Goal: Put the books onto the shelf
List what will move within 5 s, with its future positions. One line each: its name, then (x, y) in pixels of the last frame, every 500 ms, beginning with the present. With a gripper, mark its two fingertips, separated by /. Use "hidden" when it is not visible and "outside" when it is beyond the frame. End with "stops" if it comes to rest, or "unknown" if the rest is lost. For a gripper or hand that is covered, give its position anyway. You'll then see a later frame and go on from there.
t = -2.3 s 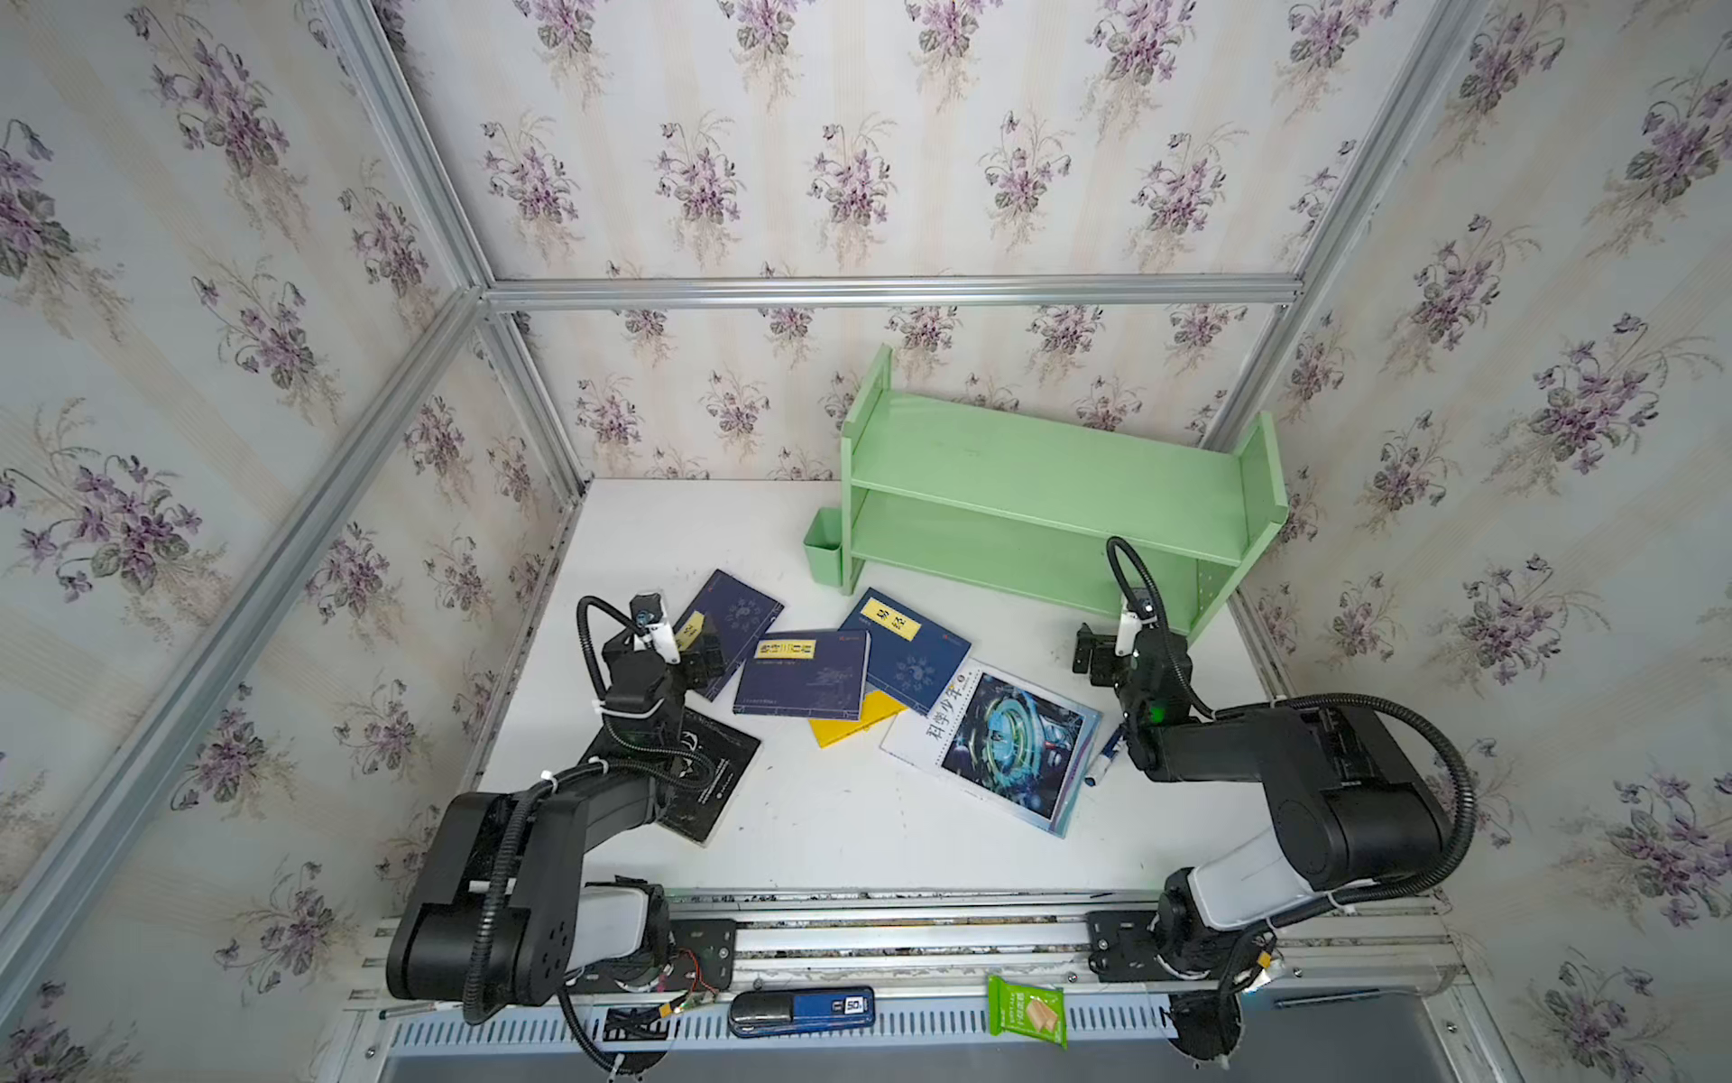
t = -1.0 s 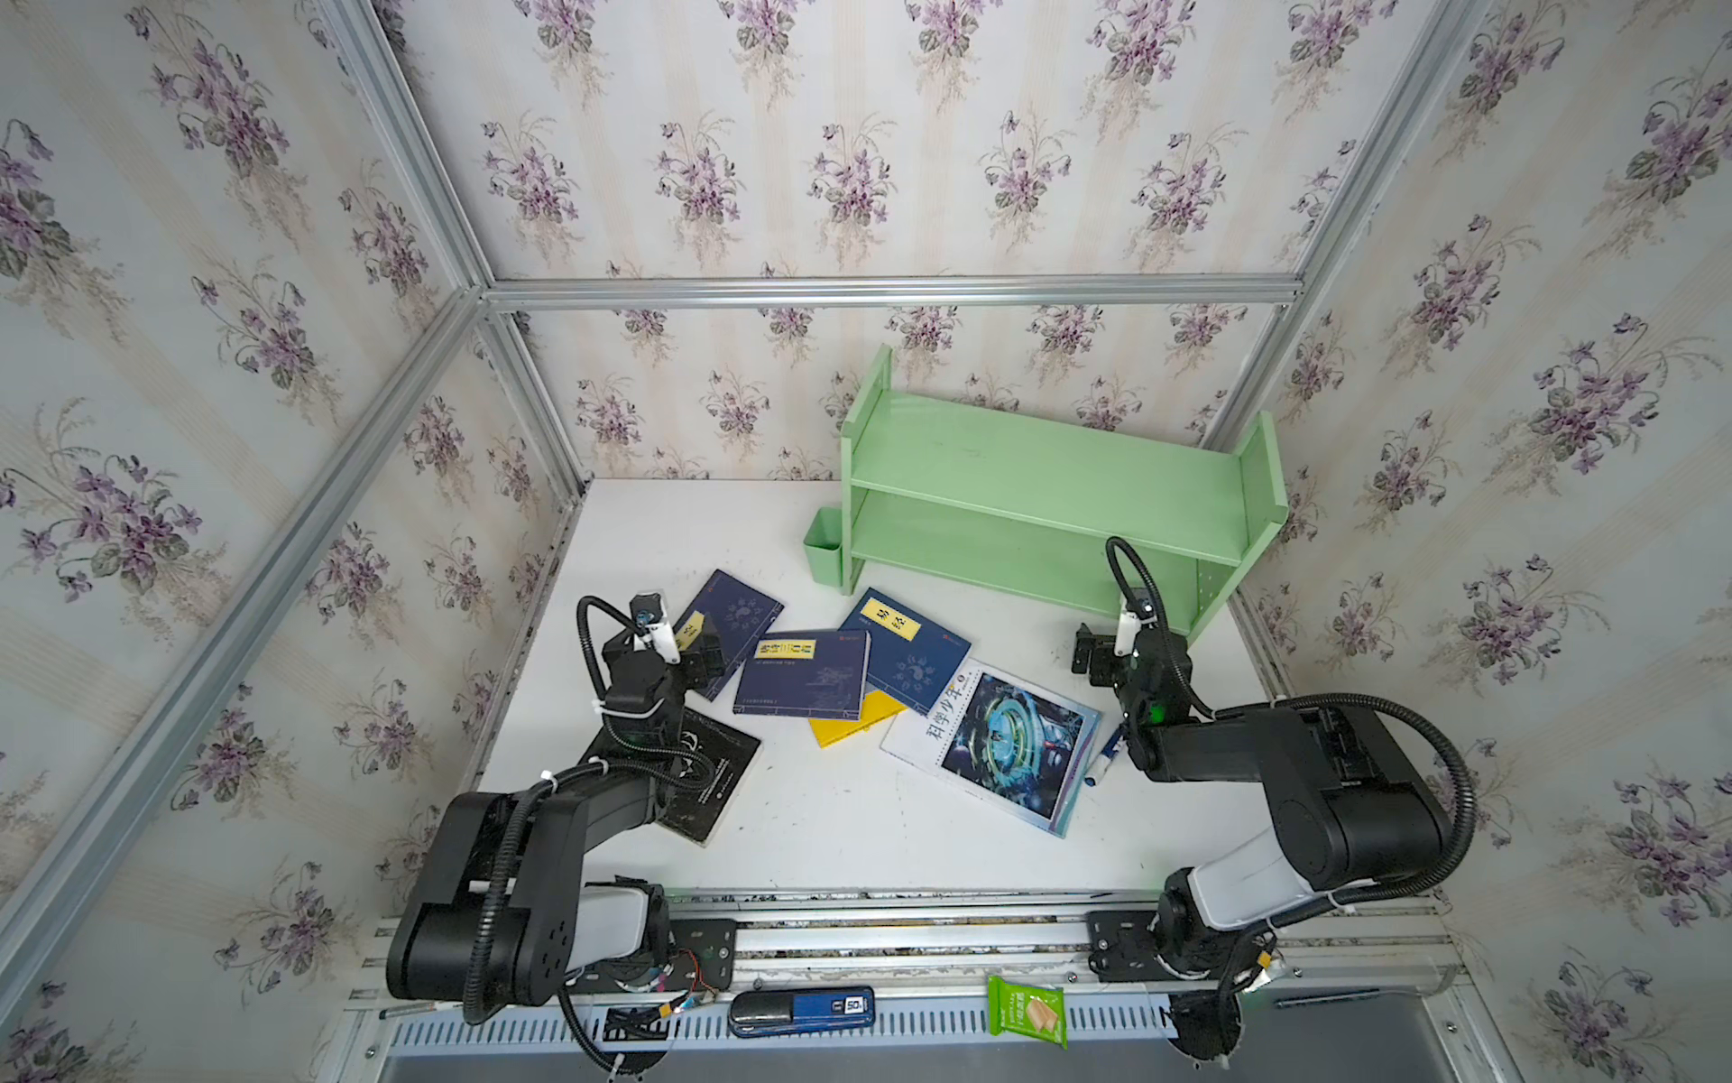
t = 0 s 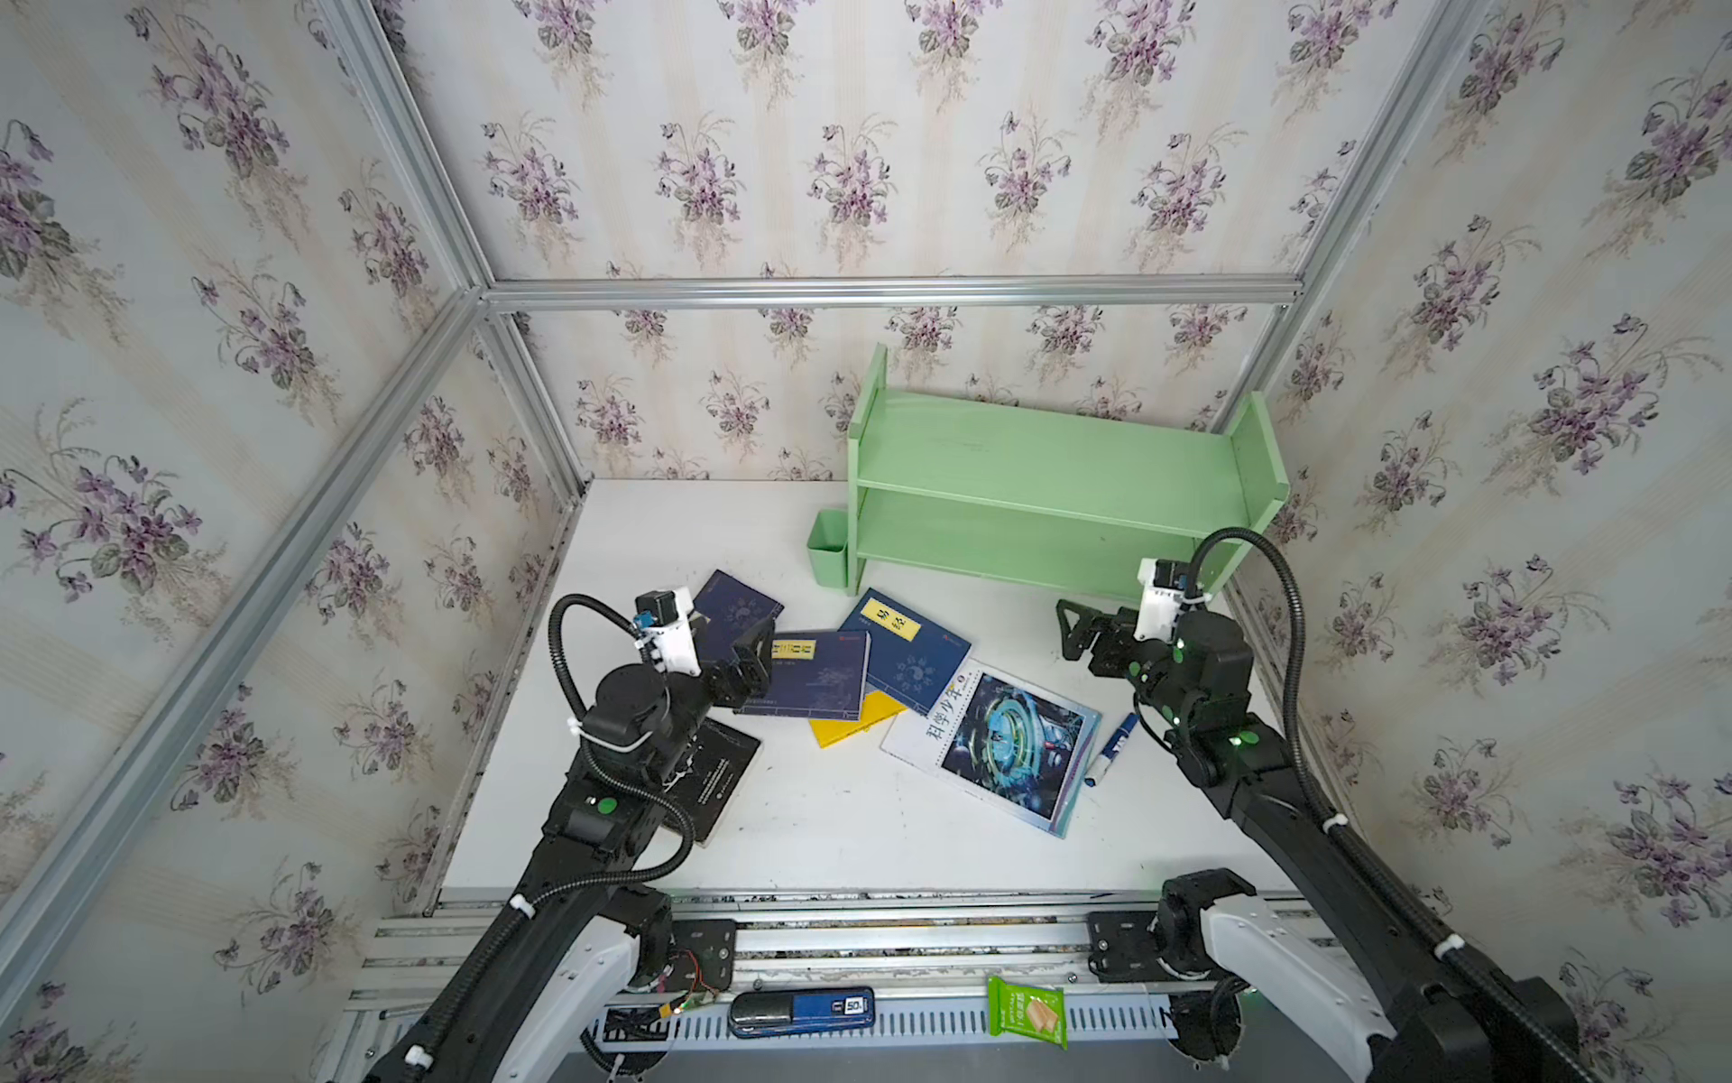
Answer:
white magazine with blue cover art: (993, 742) (993, 742) (993, 742) (993, 742) (993, 742) (993, 742) (993, 742) (990, 741) (989, 724) (988, 712) (988, 704)
robot's left gripper: (711, 623)/(773, 624) (788, 704)/(829, 691) (796, 715)/(836, 697) (826, 711)/(878, 699) (860, 744)/(918, 739) (894, 740)/(951, 736) (908, 734)/(964, 726) (915, 734)/(971, 725) (931, 730)/(984, 719) stops
robot's right gripper: (1054, 607)/(1112, 614) (950, 690)/(995, 690) (950, 696)/(995, 701) (973, 702)/(1029, 724) (1032, 750)/(1095, 785) (1031, 782)/(1089, 826) (1031, 785)/(1072, 839) (1028, 787)/(1062, 846) (1031, 767)/(1059, 822) (1034, 726)/(1056, 766) (1032, 738)/(1048, 763)

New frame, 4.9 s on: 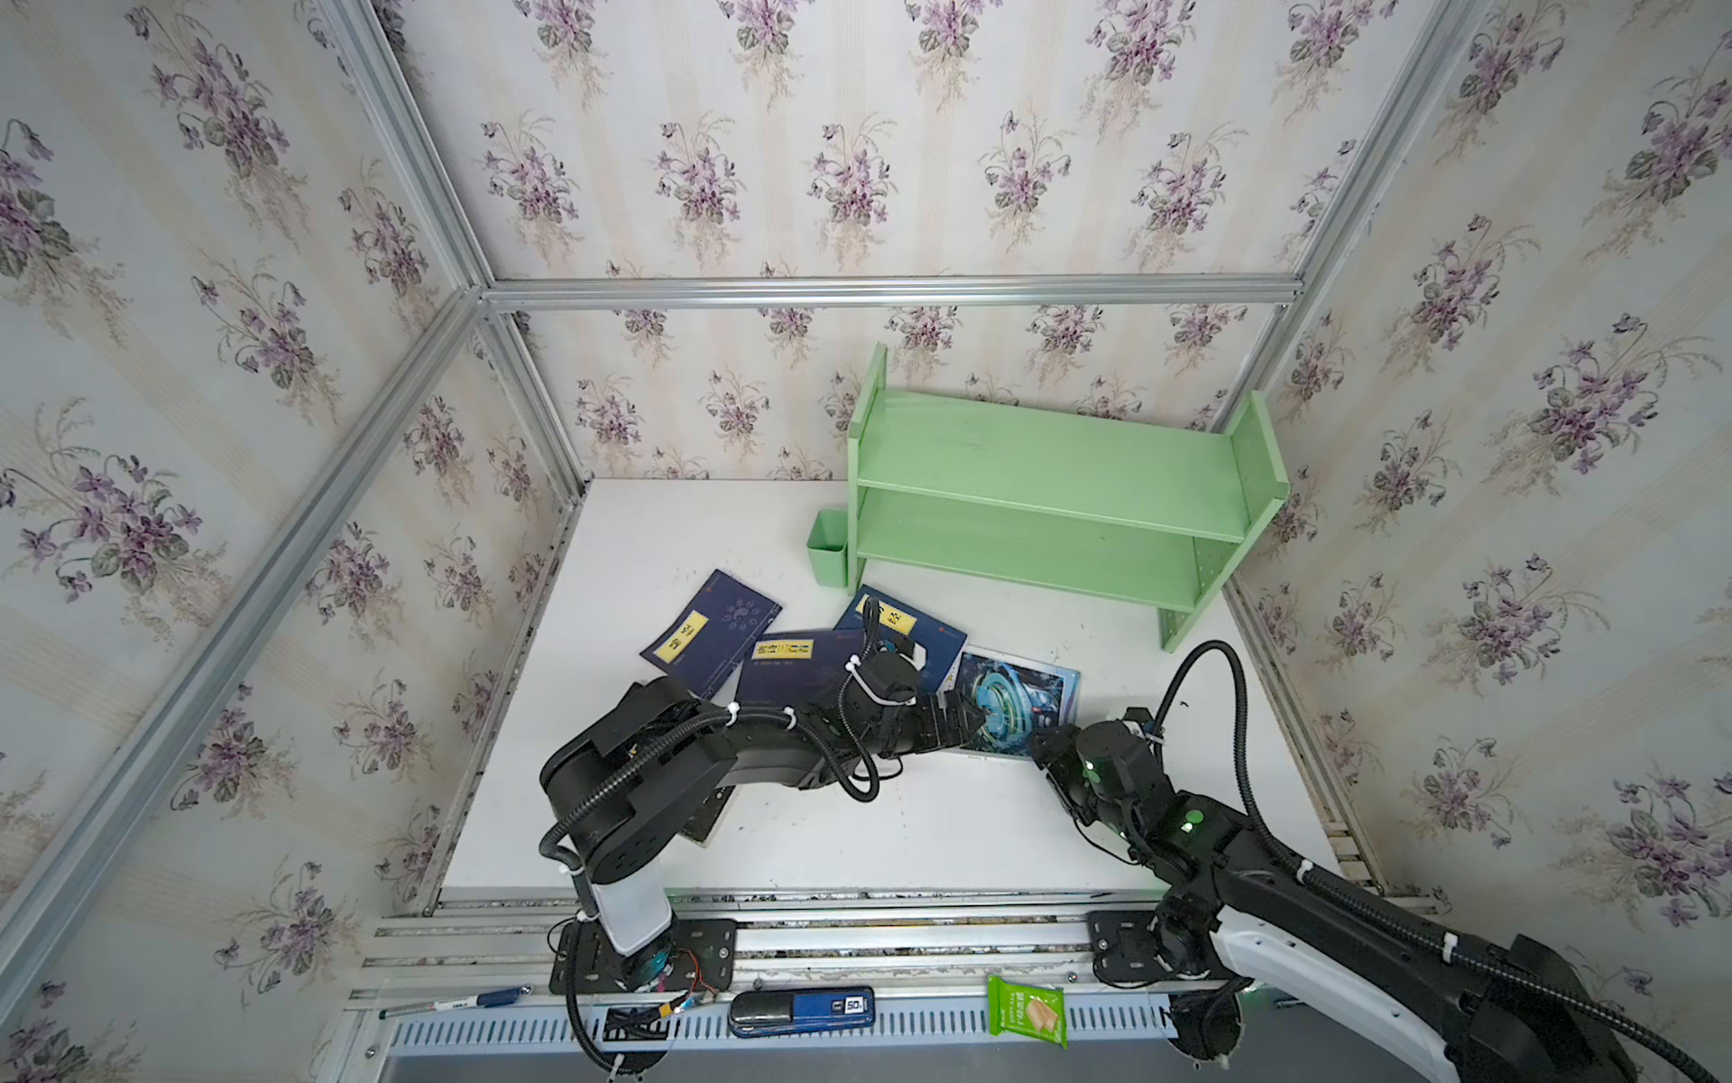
white magazine with blue cover art: (988, 704) (990, 695) (1028, 672) (1019, 638) (1002, 603) (997, 581) (996, 579) (991, 580) (991, 576) (991, 573) (985, 562)
robot's left gripper: (931, 732)/(982, 721) (915, 732)/(967, 719) (880, 686)/(929, 671) (861, 658)/(905, 644) (848, 665)/(891, 651) (876, 670)/(910, 646) (881, 654)/(901, 628) (880, 642)/(901, 606) (905, 615)/(908, 597) (912, 579)/(915, 572) (880, 573)/(895, 547)
robot's right gripper: (1030, 734)/(1049, 763) (1042, 732)/(1045, 737) (1086, 691)/(1089, 696) (1070, 626)/(1073, 629) (1052, 622)/(1055, 626) (1052, 599)/(1053, 603) (1068, 599)/(1069, 602) (1063, 598)/(1063, 601) (1056, 601)/(1056, 603) (1064, 612)/(1064, 615) (1055, 592)/(1056, 596)

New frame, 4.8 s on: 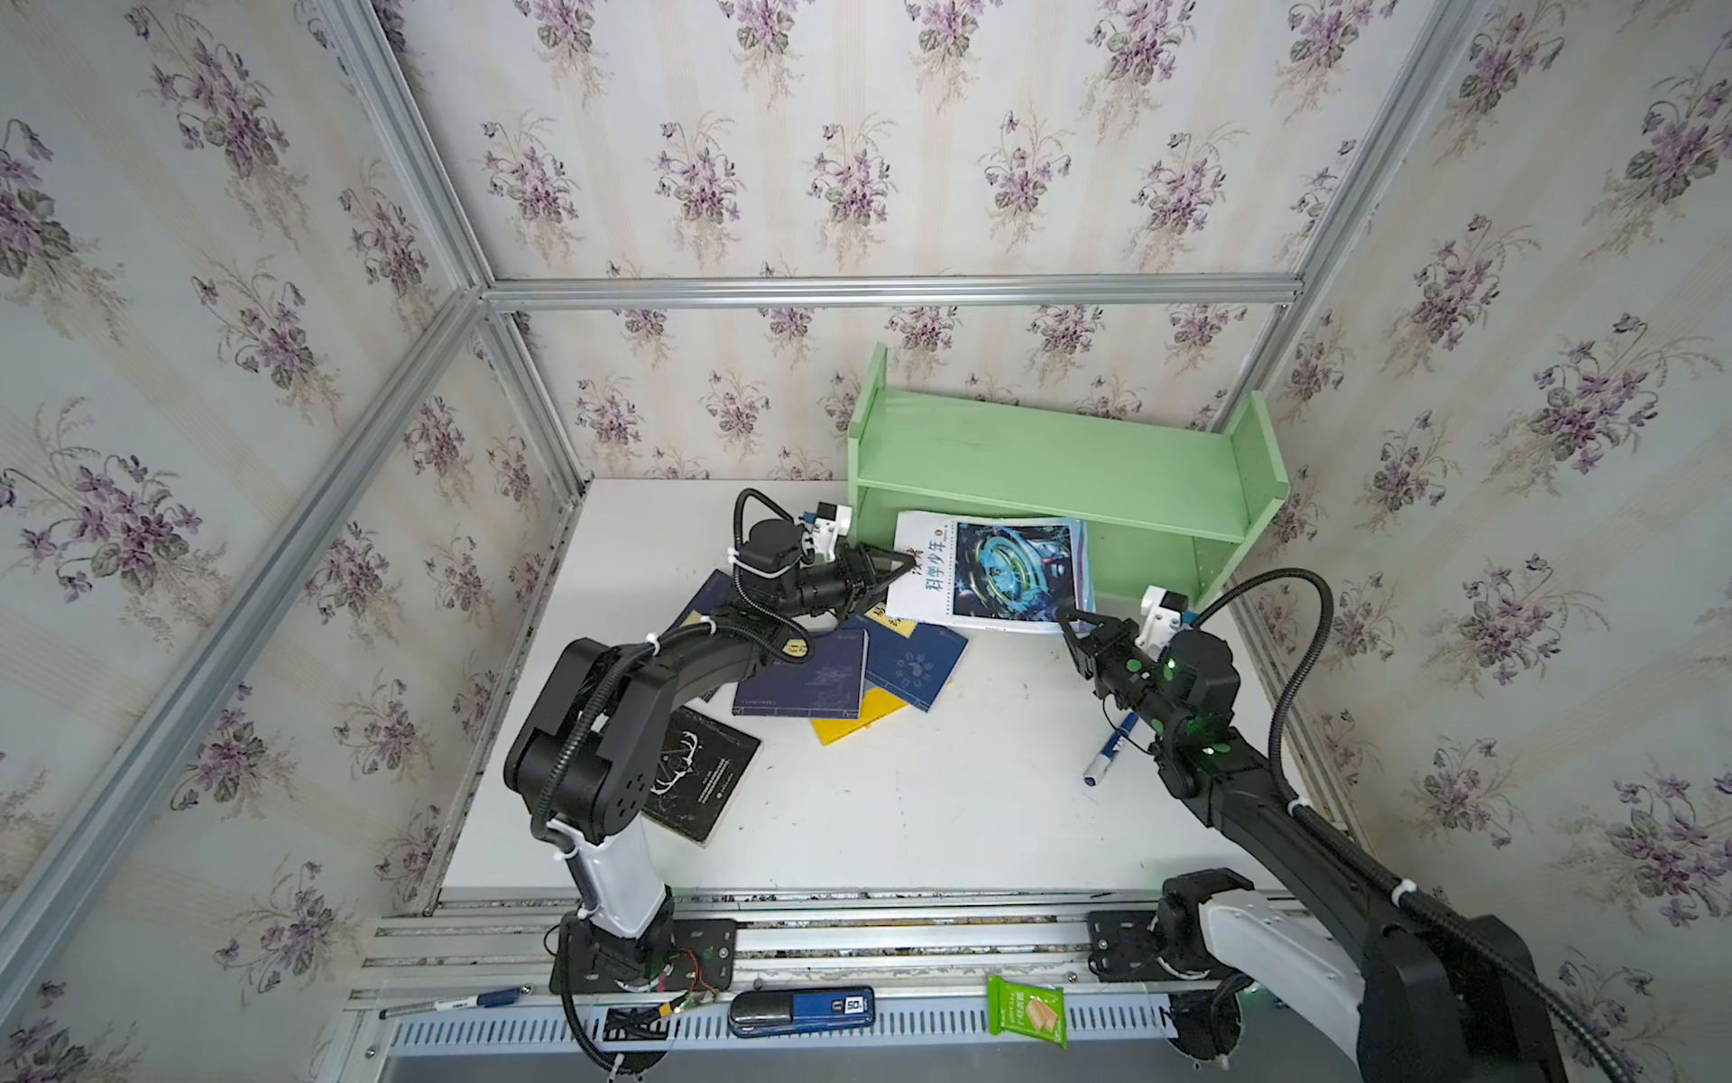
white magazine with blue cover art: (988, 571) (982, 551) (978, 536) (970, 534) (964, 534) (967, 536) (973, 536) stops
robot's left gripper: (905, 575)/(913, 560) (871, 582)/(889, 553) (872, 586)/(889, 563) (889, 591)/(900, 574) (885, 593)/(894, 576) (885, 588)/(896, 568) (887, 584)/(900, 555) (897, 575)/(905, 557) (900, 559)/(901, 556) stops
robot's right gripper: (1059, 610)/(1060, 614) (1046, 583)/(1046, 587) (1044, 569)/(1044, 573) (1033, 562)/(1033, 566) (1020, 570)/(1020, 573) (1028, 574)/(1028, 577) (1035, 570)/(1036, 574) (1039, 573)/(1040, 577) (1034, 566)/(1039, 578) (1052, 569)/(1059, 586) (1054, 569)/(1059, 579)

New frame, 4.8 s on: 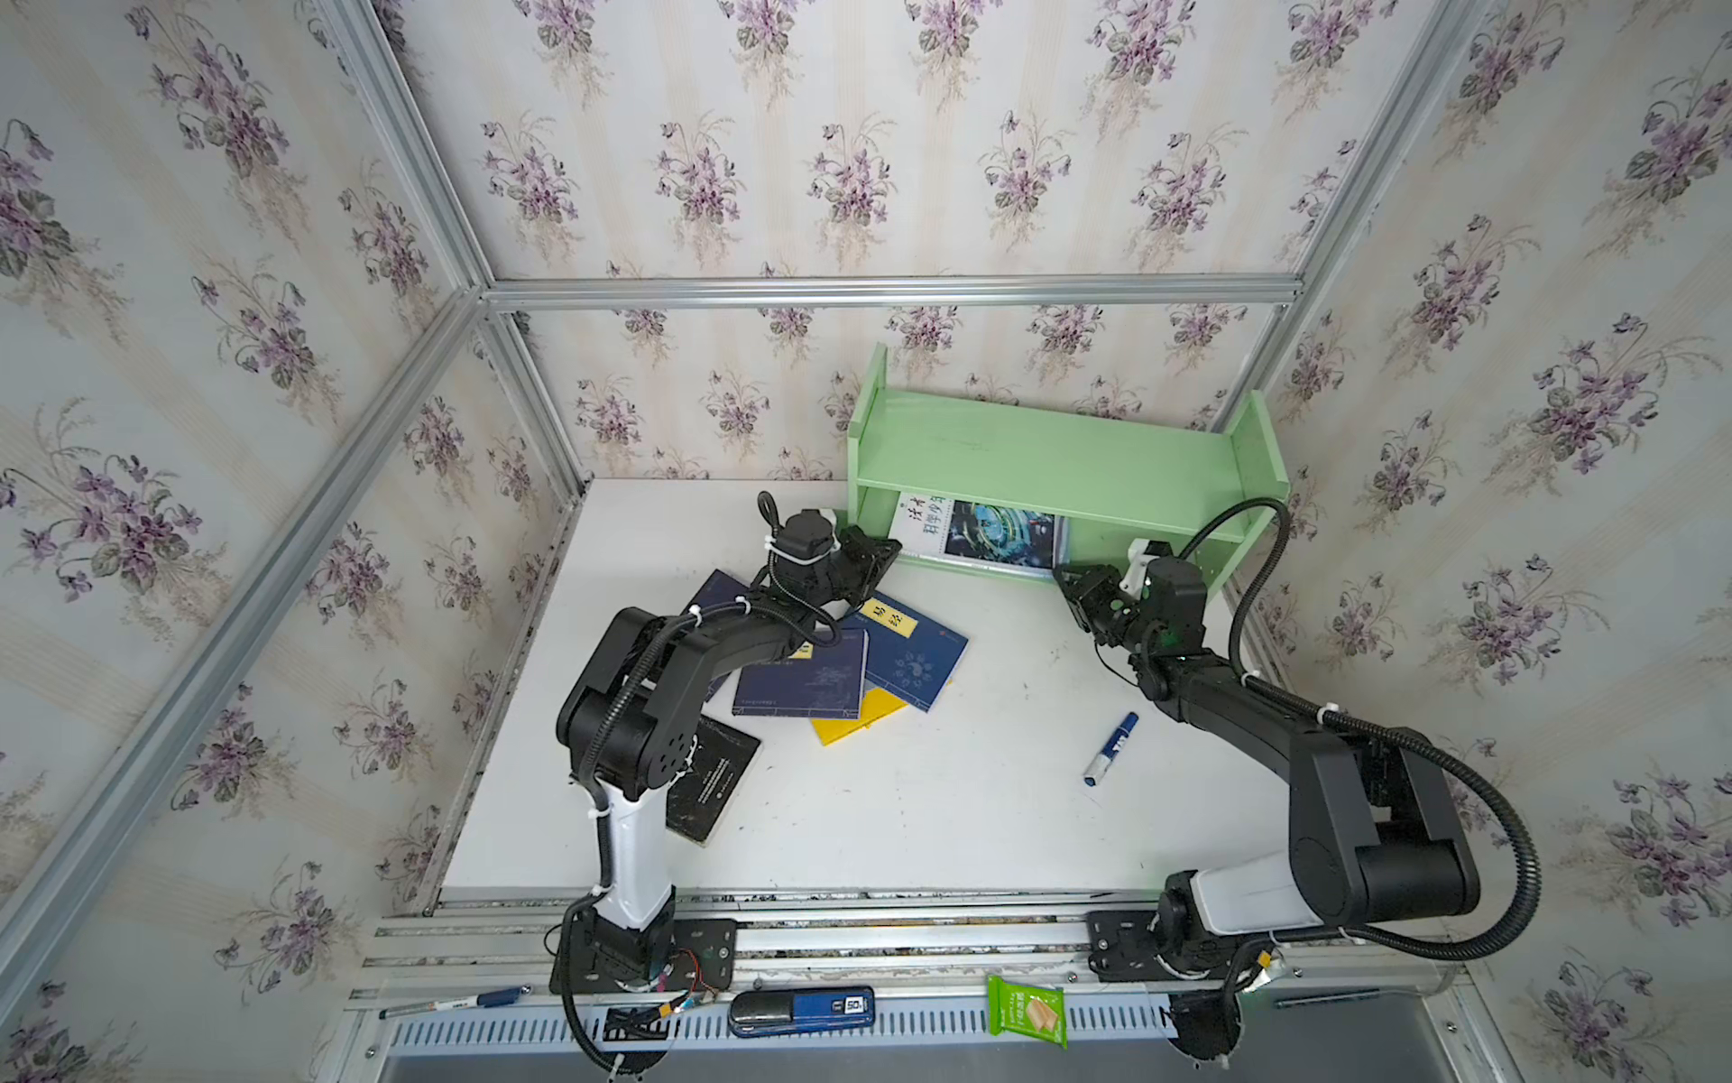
indigo book with yellow label: (804, 674) (804, 674) (804, 674) (804, 674) (804, 674) (804, 674) (804, 674) (804, 669) (804, 663) (804, 655) (865, 636)
robot's left gripper: (898, 547)/(899, 544) (896, 547)/(898, 541) (875, 559)/(882, 541) (867, 564)/(883, 540) (858, 591)/(882, 565) (793, 693)/(835, 663) (781, 731)/(819, 693) (793, 717)/(820, 674) (796, 714)/(820, 674) (788, 717)/(811, 674) (753, 669)/(788, 633)
robot's right gripper: (1054, 569)/(1060, 581) (1055, 570)/(1061, 580) (1064, 569)/(1075, 586) (1063, 569)/(1077, 588) (1059, 566)/(1077, 587) (1001, 653)/(1039, 672) (922, 672)/(963, 684) (866, 672)/(904, 686) (831, 672)/(862, 688) (844, 672)/(846, 673) (930, 637)/(934, 640)

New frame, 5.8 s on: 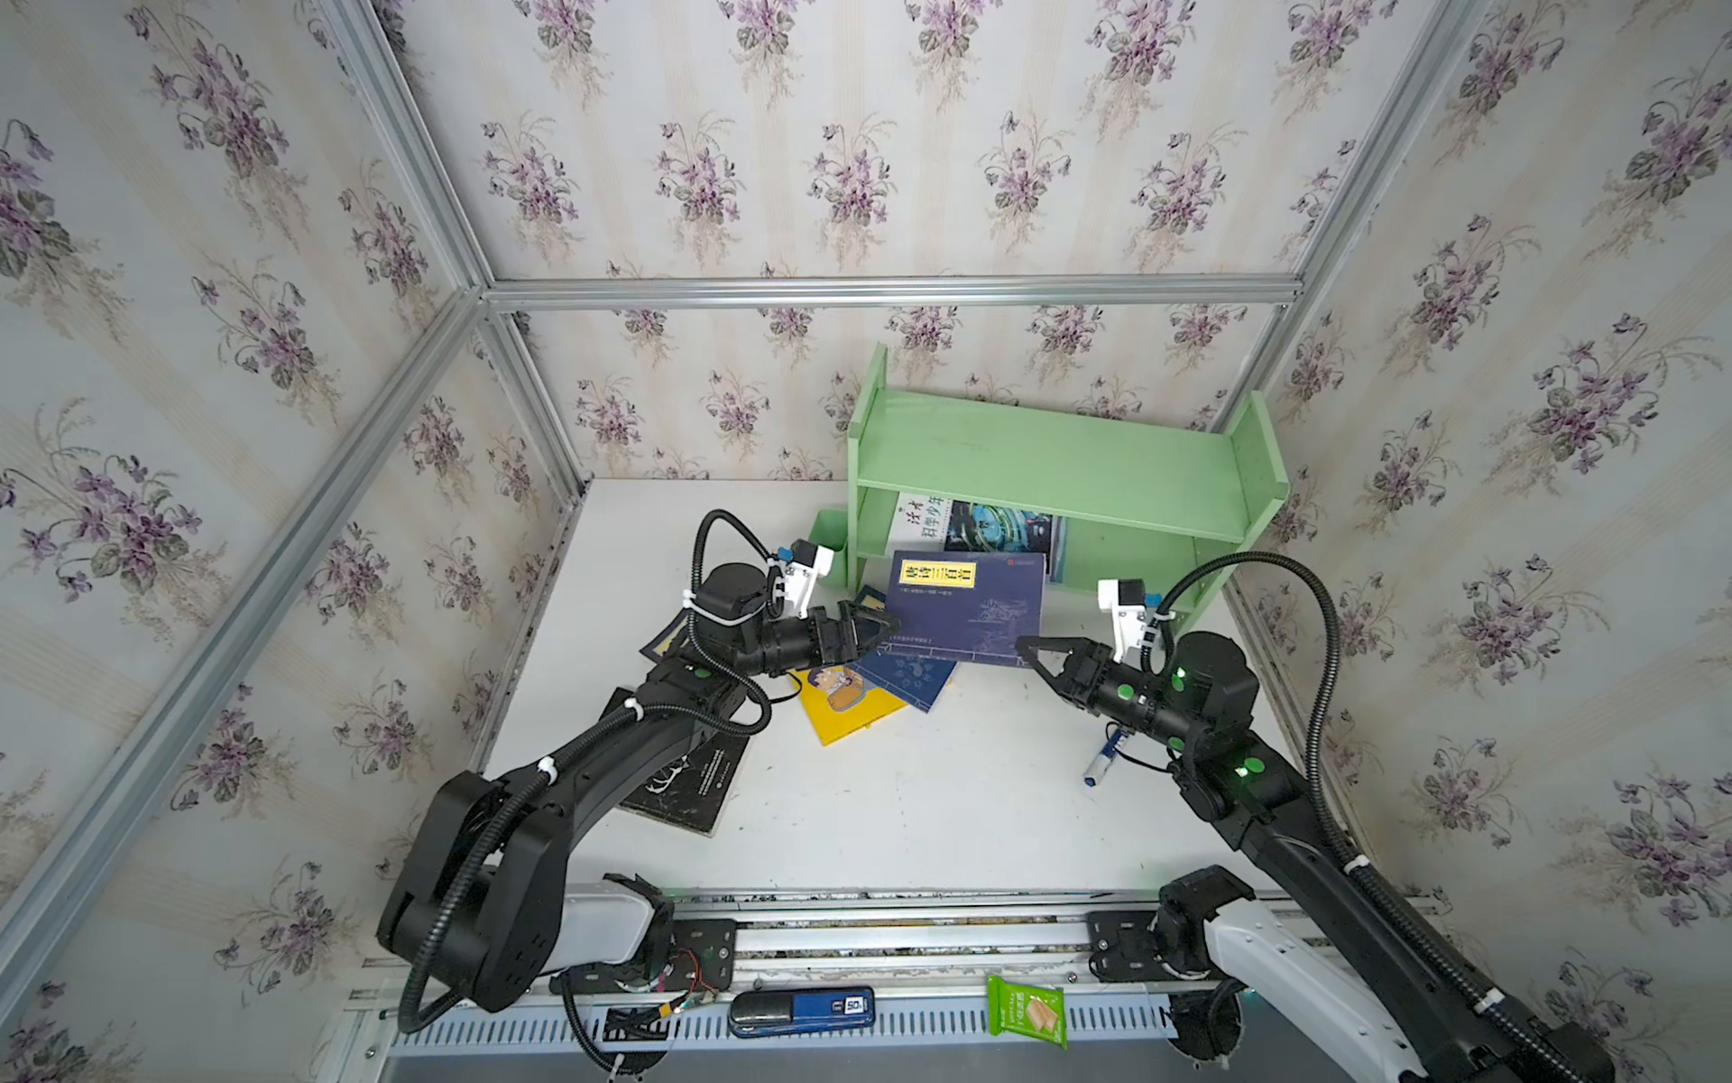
indigo book with yellow label: (964, 606) (965, 602) (966, 598) (970, 593) (971, 592) (973, 573) (969, 548) (960, 531) stops
robot's left gripper: (870, 633)/(901, 625) (899, 631)/(907, 628) (908, 623)/(909, 622) (913, 615)/(914, 614) (912, 613)/(917, 608) (853, 616)/(868, 596) (838, 626)/(859, 600) (838, 626)/(861, 597) (841, 626)/(864, 596) (855, 609)/(873, 572) (876, 594)/(887, 557)
robot's right gripper: (1018, 642)/(1020, 644) (1020, 643)/(1022, 645) (1030, 649)/(1032, 659) (1024, 644)/(1025, 654) (1015, 630)/(1015, 633) (1020, 614)/(1020, 618) (1007, 574)/(1008, 578) (1001, 549)/(1003, 553) stops

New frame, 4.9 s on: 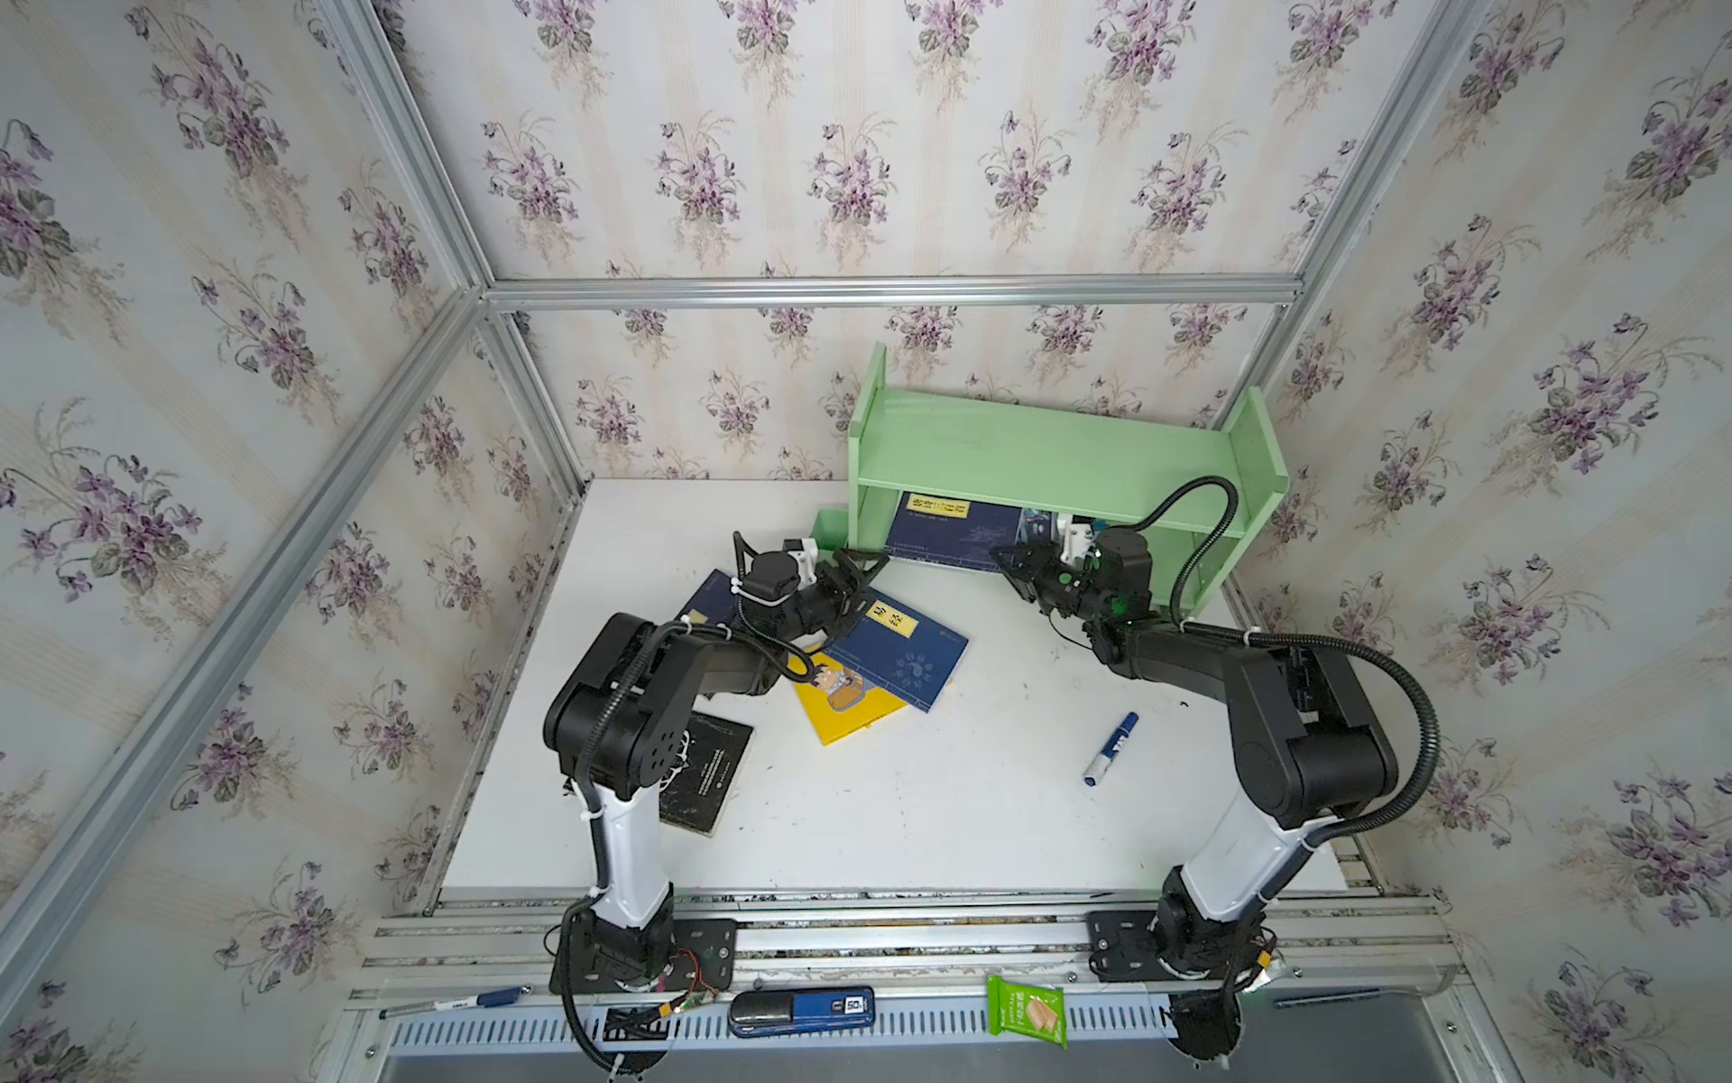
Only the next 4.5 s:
robot's right gripper: (992, 552)/(994, 556) (990, 552)/(992, 556) (992, 552)/(993, 556) (994, 551)/(995, 555) (996, 545)/(997, 549) (997, 551)/(998, 555) (998, 553)/(999, 558) (998, 553)/(999, 558) (1007, 555)/(1010, 566) (1016, 562)/(1023, 587)

